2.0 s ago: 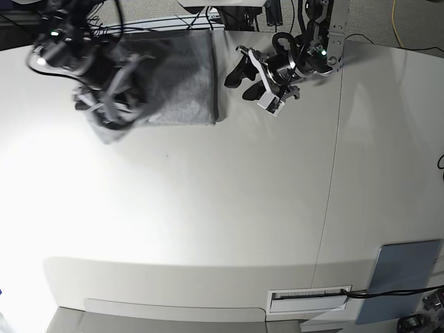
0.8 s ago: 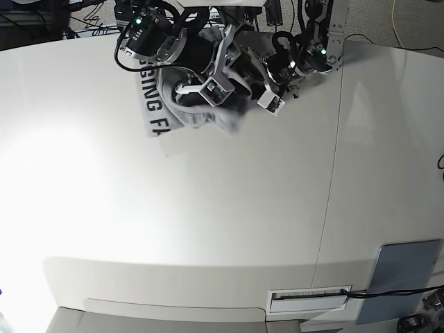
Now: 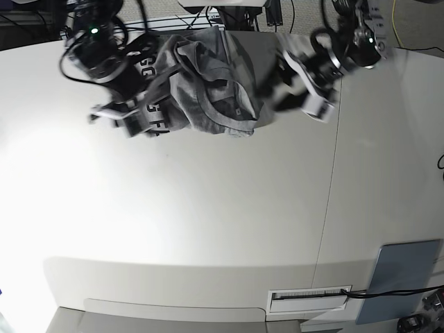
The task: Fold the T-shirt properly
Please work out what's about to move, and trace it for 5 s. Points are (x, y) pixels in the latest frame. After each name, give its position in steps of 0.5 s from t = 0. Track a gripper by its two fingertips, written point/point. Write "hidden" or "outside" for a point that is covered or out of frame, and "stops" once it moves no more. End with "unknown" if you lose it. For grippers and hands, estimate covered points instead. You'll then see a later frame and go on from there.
grey printed T-shirt: (198, 83) (198, 83) (198, 83) (198, 83) (197, 83) (197, 82) (198, 82) (198, 82) (198, 82) (199, 82) (204, 99)
robot's left gripper: (279, 113)/(261, 102) (212, 67)/(196, 52) (216, 67)/(204, 60) (196, 65)/(179, 51) (196, 58)/(194, 57) (255, 53)/(254, 52) (256, 71)/(239, 57) (254, 99)/(235, 85) (256, 113)/(255, 113) (195, 57)/(195, 57) (226, 87)/(225, 86)
robot's right gripper: (178, 113)/(162, 122) (95, 122)/(79, 128) (65, 118)/(50, 123) (66, 114)/(51, 119) (66, 114)/(51, 120) (78, 116)/(62, 121) (88, 116)/(73, 122) (89, 116)/(73, 122) (115, 119)/(115, 119) (162, 122)/(162, 123) (149, 142)/(149, 142)

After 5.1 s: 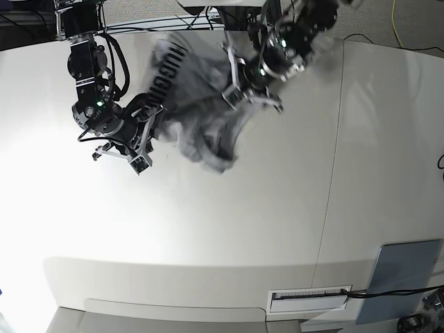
grey printed T-shirt: (205, 103) (232, 119) (234, 119) (240, 112) (237, 110) stops
robot's left gripper: (230, 99)/(229, 99) (258, 132)/(257, 132) (295, 101)/(295, 101) (287, 138)/(287, 138) (293, 154)/(293, 154) (276, 98)/(275, 98) (281, 71)/(281, 70) (306, 88)/(305, 88) (350, 58)/(350, 57) outside outside
robot's right gripper: (150, 143)/(149, 143) (124, 161)/(123, 161) (169, 143)/(168, 143) (184, 96)/(184, 96) (158, 121)/(158, 122) (193, 135)/(193, 135) (174, 174)/(174, 174) (124, 182)/(124, 182) (68, 80)/(67, 80) outside outside

